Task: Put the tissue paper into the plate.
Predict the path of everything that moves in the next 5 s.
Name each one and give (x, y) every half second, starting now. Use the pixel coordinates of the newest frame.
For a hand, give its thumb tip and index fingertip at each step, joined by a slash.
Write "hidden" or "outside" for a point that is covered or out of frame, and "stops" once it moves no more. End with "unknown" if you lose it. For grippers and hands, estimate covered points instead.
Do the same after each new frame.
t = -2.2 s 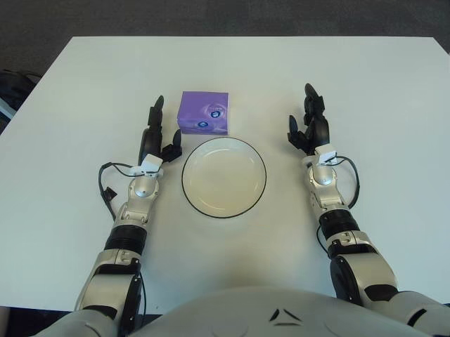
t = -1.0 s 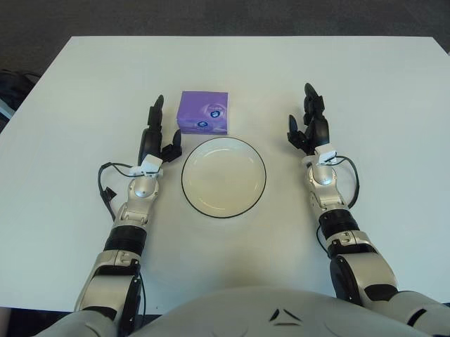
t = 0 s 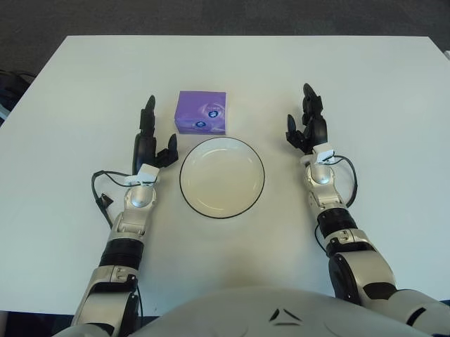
left robot hand: (174, 135)/(153, 96) (165, 133)/(138, 89) (150, 105)/(114, 51) (145, 71)/(111, 14) (159, 61)/(135, 5) (182, 68)/(171, 12) (197, 76)/(196, 23) (199, 93)/(206, 51) (196, 101)/(210, 64) (190, 109)/(212, 66) (188, 115)/(213, 69)

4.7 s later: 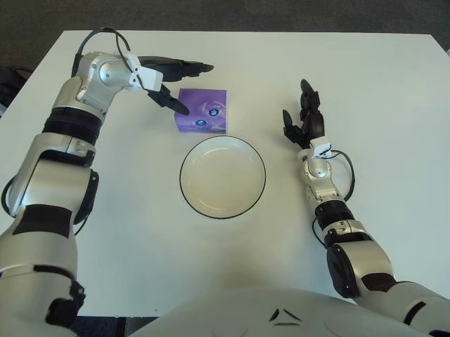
purple tissue pack: (201, 111) (201, 111) (202, 111) (204, 109) (206, 107) (208, 106) (210, 107) (214, 110) (216, 112) stops
left robot hand: (188, 113)/(212, 67) (188, 116)/(214, 70) (191, 119)/(214, 75) (194, 120)/(214, 79) (196, 119)/(216, 79) (199, 119)/(217, 79) (203, 121)/(220, 82) (208, 125)/(225, 87) (211, 128)/(228, 90) (211, 129)/(229, 91) (211, 129)/(229, 94)

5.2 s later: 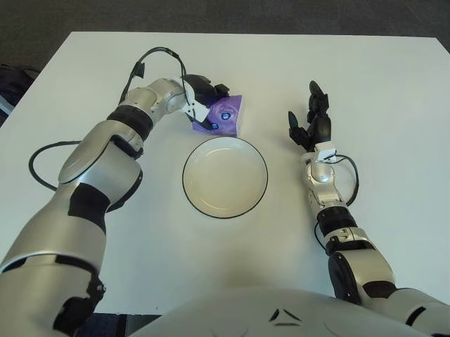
purple tissue pack: (218, 114) (219, 114) (218, 114) (216, 111) (212, 107) (212, 107) (217, 107) (227, 110) (232, 111) (232, 128) (233, 145)
left robot hand: (210, 129)/(228, 95) (210, 127)/(229, 95) (208, 126)/(229, 95) (206, 125)/(225, 92) (204, 121)/(217, 86) (203, 123)/(213, 84) (203, 125)/(219, 82) (207, 126)/(233, 79) (210, 126)/(240, 80) (208, 139)/(245, 100) (207, 151)/(249, 120)

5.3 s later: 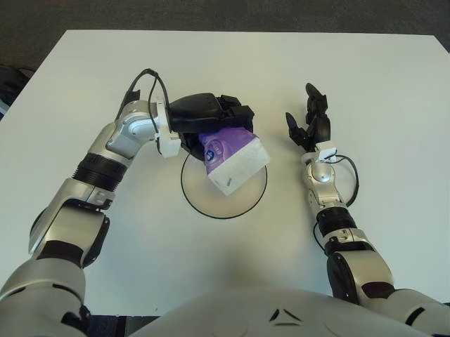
purple tissue pack: (233, 156) (232, 157) (230, 157) (227, 156) (230, 159) (230, 162) (230, 163) (231, 162) (231, 161) (229, 161) (227, 166)
left robot hand: (206, 158)/(251, 132) (205, 159)/(251, 133) (203, 159)/(249, 135) (203, 162)/(245, 136) (205, 168)/(246, 140) (205, 170)/(253, 138) (205, 169)/(258, 134) (206, 167)/(261, 130) (205, 167)/(260, 126) (201, 167)/(255, 121) (182, 183)/(248, 143)

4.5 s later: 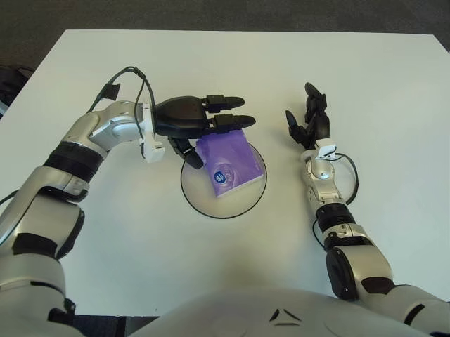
purple tissue pack: (229, 161) (227, 166) (226, 173) stops
left robot hand: (201, 167)/(255, 121) (182, 183)/(248, 143) (174, 176)/(247, 136) (180, 153)/(246, 109) (179, 119)/(230, 67) (175, 93)/(208, 48) (164, 84)/(186, 42) (156, 82)/(164, 44) (158, 91)/(150, 60) (162, 103)/(148, 73) (163, 107)/(151, 76)

